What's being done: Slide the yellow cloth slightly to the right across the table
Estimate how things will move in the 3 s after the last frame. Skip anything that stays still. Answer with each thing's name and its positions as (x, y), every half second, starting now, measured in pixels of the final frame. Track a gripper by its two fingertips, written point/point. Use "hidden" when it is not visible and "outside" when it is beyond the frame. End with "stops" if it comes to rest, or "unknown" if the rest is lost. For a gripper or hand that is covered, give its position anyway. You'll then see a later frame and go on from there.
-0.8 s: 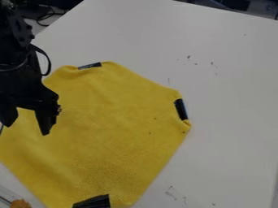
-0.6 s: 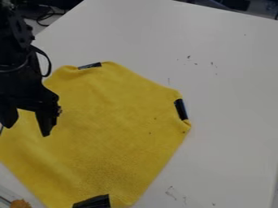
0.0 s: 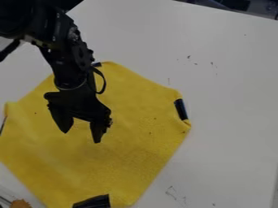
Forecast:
yellow cloth: (90, 134) (91, 134) (96, 135) (101, 136) (109, 138) stops
black robot gripper: (65, 132)/(97, 142) (78, 137)/(107, 146) (85, 135)/(114, 144) (93, 133)/(121, 143) (101, 135)/(130, 144) (95, 129)/(125, 140) (92, 126)/(121, 138)

